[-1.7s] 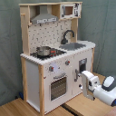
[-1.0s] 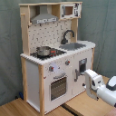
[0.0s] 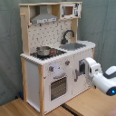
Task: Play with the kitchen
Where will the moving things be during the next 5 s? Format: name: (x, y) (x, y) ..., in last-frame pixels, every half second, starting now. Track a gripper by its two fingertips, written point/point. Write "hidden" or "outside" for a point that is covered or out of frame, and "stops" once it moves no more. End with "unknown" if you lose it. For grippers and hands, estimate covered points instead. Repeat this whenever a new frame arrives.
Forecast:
gripper: (83, 63)/(84, 72) (83, 53)/(83, 63) (81, 43)/(79, 54) (76, 41)/(74, 52) (71, 38)/(69, 49) (68, 35)/(67, 46) (65, 33)/(65, 43) (63, 32)/(65, 43) (62, 32)/(64, 42) (61, 33)/(65, 42) (60, 34)/(66, 42)

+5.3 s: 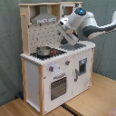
gripper: (60, 35)/(66, 43) (59, 36)/(66, 43) (58, 38)/(66, 44) (57, 41)/(66, 46) (56, 43)/(65, 47) (54, 44)/(64, 48) (53, 45)/(62, 49) (51, 47)/(60, 50) (48, 48)/(58, 51) (46, 49)/(56, 52) (44, 49)/(54, 52)

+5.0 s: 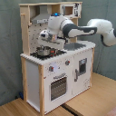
small steel pot: (44, 51) (44, 51) (44, 51) (44, 51) (44, 51) (44, 51) (43, 51) (49, 46) (51, 44) (52, 44) (53, 43)
gripper: (44, 49)/(54, 52) (43, 49)/(53, 52) (43, 49)/(53, 51) (44, 47)/(54, 50) (48, 45)/(57, 47) (49, 50)/(54, 51) (51, 51)/(51, 51) (56, 48)/(56, 48) (61, 42)/(61, 42) (62, 40)/(62, 40) (61, 43)/(61, 43)

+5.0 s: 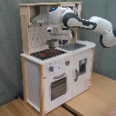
small steel pot: (53, 43) (51, 47) (51, 47) (53, 45) (56, 44) (58, 44) (60, 43) (62, 43) (63, 41) (66, 40) (67, 39)
gripper: (61, 43)/(61, 43) (58, 46)/(58, 46) (58, 46)/(58, 46) (61, 45)/(61, 45) (63, 44)/(63, 44) (65, 44)/(65, 44) (67, 44)/(67, 44) (69, 43)/(69, 43) (70, 42)/(70, 42) (71, 41)/(71, 41) (73, 40)/(73, 40)

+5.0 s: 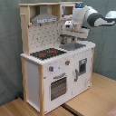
small steel pot: (67, 39) (70, 39) (72, 38) (75, 39) (78, 40) (76, 42) (72, 43) (70, 44) (70, 46) (71, 47) (71, 47)
gripper: (73, 40)/(73, 40) (75, 40)/(75, 40) (77, 40)/(77, 40) (80, 40)/(80, 40) (82, 42)/(82, 42) (81, 45)/(81, 45) (77, 46)/(77, 46) (75, 47)/(75, 47) (71, 46)/(79, 48) (71, 43)/(79, 46) (72, 40)/(80, 43)

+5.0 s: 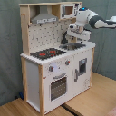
gripper: (72, 40)/(80, 43) (71, 37)/(79, 41) (70, 36)/(79, 40) (69, 36)/(79, 40) (69, 36)/(79, 40) (68, 38)/(78, 41) (67, 40)/(77, 43) (69, 48)/(79, 51) (74, 52)/(84, 54) (77, 54)/(87, 56) (75, 60)/(85, 61)

